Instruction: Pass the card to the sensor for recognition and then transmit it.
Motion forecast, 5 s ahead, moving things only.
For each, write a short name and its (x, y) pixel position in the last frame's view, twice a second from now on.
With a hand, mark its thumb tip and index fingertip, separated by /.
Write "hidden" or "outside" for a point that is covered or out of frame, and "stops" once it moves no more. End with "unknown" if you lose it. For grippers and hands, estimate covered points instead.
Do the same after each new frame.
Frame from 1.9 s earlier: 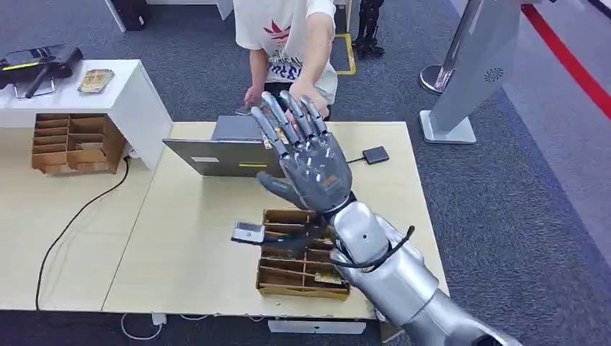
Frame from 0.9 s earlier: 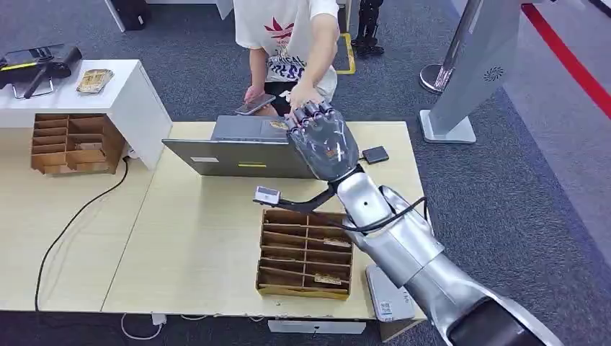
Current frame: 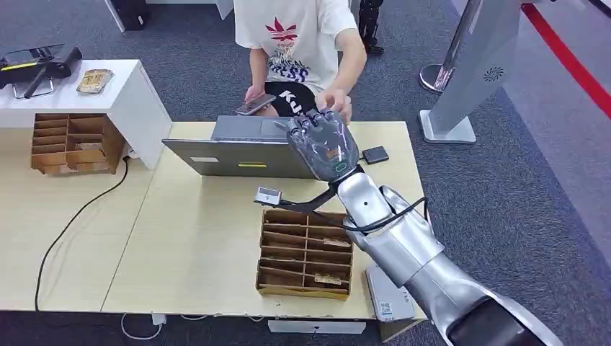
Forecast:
yellow-green printed card: (296, 129) (312, 119) (327, 109) (369, 158) (393, 221) (409, 265) (408, 276) (395, 282) (380, 289) (383, 289) (389, 279)
robot hand: (293, 136)/(292, 123) (316, 124)/(320, 114) (339, 113)/(349, 105) (378, 163)/(390, 157) (402, 227)/(413, 221) (418, 272)/(429, 266) (416, 283)/(427, 278) (403, 288)/(413, 282) (387, 294)/(398, 287) (390, 295)/(400, 287) (394, 286)/(404, 278)
human hand on the left: (259, 93)/(248, 105) (266, 98)/(259, 109) (273, 103)/(270, 112) (270, 97)/(268, 111) (268, 96)/(266, 110) (274, 97)/(272, 111) (278, 98)/(272, 112) (273, 99)/(274, 112) (268, 100)/(272, 111) (275, 97)/(270, 111) (279, 96)/(270, 111)
human hand on the right: (318, 105)/(333, 112) (332, 107)/(343, 115) (346, 109)/(353, 119) (339, 132)/(344, 141) (334, 140)/(340, 145) stops

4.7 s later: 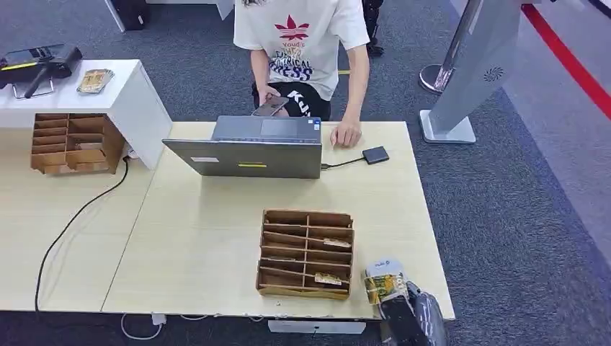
yellow-green printed card: (386, 288) (390, 273) (393, 271) (398, 265) (399, 259) (397, 255) (397, 255) (397, 258) (403, 265) (407, 266) (408, 269)
robot hand: (391, 293)/(402, 286) (395, 281)/(406, 272) (399, 278)/(410, 271) (403, 273)/(414, 266) (405, 266)/(415, 259) (404, 263)/(414, 255) (404, 263)/(414, 255) (403, 265)/(414, 257) (408, 271)/(418, 264) (412, 272)/(422, 265) (413, 275)/(424, 268)

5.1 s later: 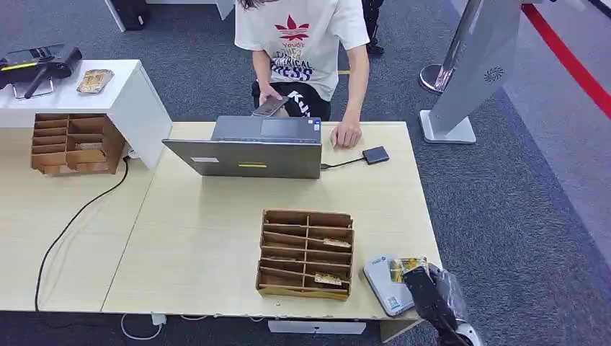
yellow-green printed card: (409, 270) (411, 273) (411, 276) (412, 279) (406, 284) (395, 289) (392, 291) (392, 292) stops
white card reader: (390, 285) (390, 285) (390, 285) (390, 285) (386, 287) (378, 290) stops
robot hand: (413, 275)/(424, 269) (415, 279)/(426, 271) (416, 282)/(427, 274) (417, 285)/(428, 277) (411, 290)/(421, 281) (400, 294)/(411, 285) (397, 297)/(408, 287) (397, 298)/(408, 289) stops
human hand on the left: (281, 98)/(271, 112) (280, 99)/(269, 111) (271, 97)/(262, 109) (263, 94)/(255, 108) (264, 94)/(256, 108) (270, 103)/(276, 113) (265, 97)/(262, 111) (272, 93)/(259, 109) (287, 98)/(276, 112) (269, 97)/(264, 111) (271, 97)/(269, 109)

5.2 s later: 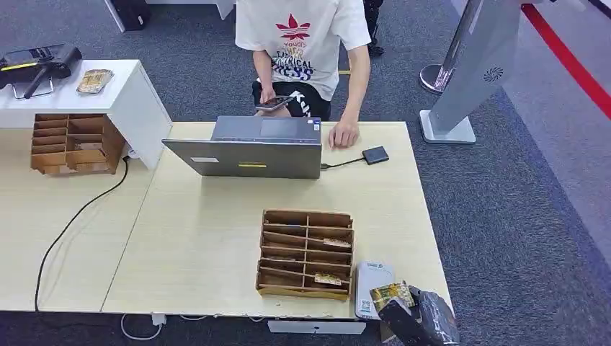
yellow-green printed card: (391, 297) (392, 297) (392, 298) (392, 298) (392, 299) (392, 300) (392, 300) (396, 294) (403, 279) (420, 265) (462, 251)
robot hand: (396, 303)/(407, 292) (397, 303)/(407, 292) (397, 303)/(408, 293) (397, 304)/(408, 293) (397, 304)/(408, 294) (397, 305)/(408, 295) (397, 306)/(409, 295) (401, 300)/(412, 290) (409, 285)/(420, 278) (426, 271)/(437, 266) (466, 261)/(480, 257)
human hand on the left: (272, 98)/(270, 109) (268, 98)/(265, 110) (268, 99)/(267, 111) (276, 98)/(272, 111) (279, 95)/(270, 111) (274, 97)/(269, 111) (272, 98)/(269, 111) (271, 97)/(264, 110) (264, 94)/(251, 108) (256, 90)/(239, 104) (251, 75)/(239, 91)

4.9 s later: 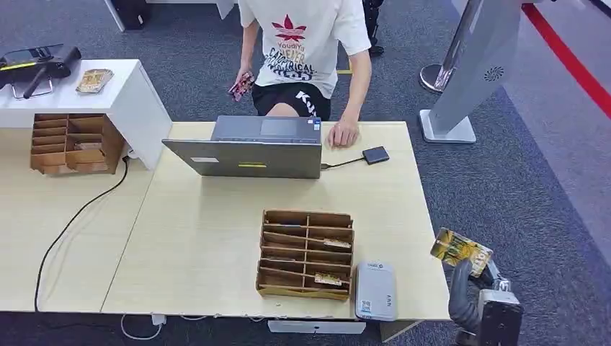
yellow-green printed card: (461, 252) (468, 247) (381, 167) (314, 134) (323, 113) (327, 108) hidden hidden hidden hidden (341, 146)
robot hand: (464, 262)/(478, 258) (472, 256)/(486, 253) (388, 177)/(401, 173) (319, 141)/(327, 132) (322, 119)/(327, 108) (324, 116)/(326, 103) (319, 137)/(315, 89) (302, 158)/(312, 95) (313, 190)/(323, 144) (332, 225)/(337, 201) (339, 253)/(341, 245)
human hand on the left: (248, 78)/(235, 96) (261, 63)/(256, 74) (262, 70)/(258, 79) (257, 74)/(252, 84) (254, 57)/(249, 66) (256, 74)/(248, 81) (258, 67)/(251, 76) (236, 85)/(230, 102) (223, 104)/(214, 119) (213, 122)/(202, 132) (206, 136)/(193, 142)
human hand on the right: (329, 142)/(336, 146) (329, 143)/(336, 147) (329, 143)/(336, 147) (326, 123)/(336, 129) (312, 94)/(325, 106) (325, 99)/(333, 107) (342, 103)/(348, 111) (343, 117)/(351, 126) (340, 126)/(348, 135) (337, 133)/(346, 140) (335, 139)/(344, 144)

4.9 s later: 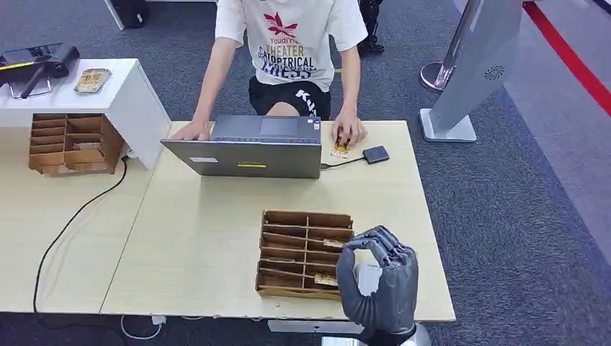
robot hand: (347, 250)/(347, 244) (318, 261)/(323, 249) (307, 267)/(316, 238) (307, 267)/(318, 240) (312, 261)/(321, 244) (317, 251)/(326, 231) (319, 245)/(329, 221) (325, 243)/(334, 229) (328, 244)/(340, 224) (331, 245)/(343, 220) (331, 246)/(344, 222)
human hand on the left: (206, 136)/(193, 142) (206, 136)/(193, 142) (206, 136)/(193, 142) (206, 136)/(193, 142) (206, 136)/(193, 142) (206, 136)/(193, 142) (206, 136)/(193, 142) (206, 136)/(193, 142) (206, 136)/(193, 142) (226, 115)/(217, 126) (271, 106)/(266, 122)

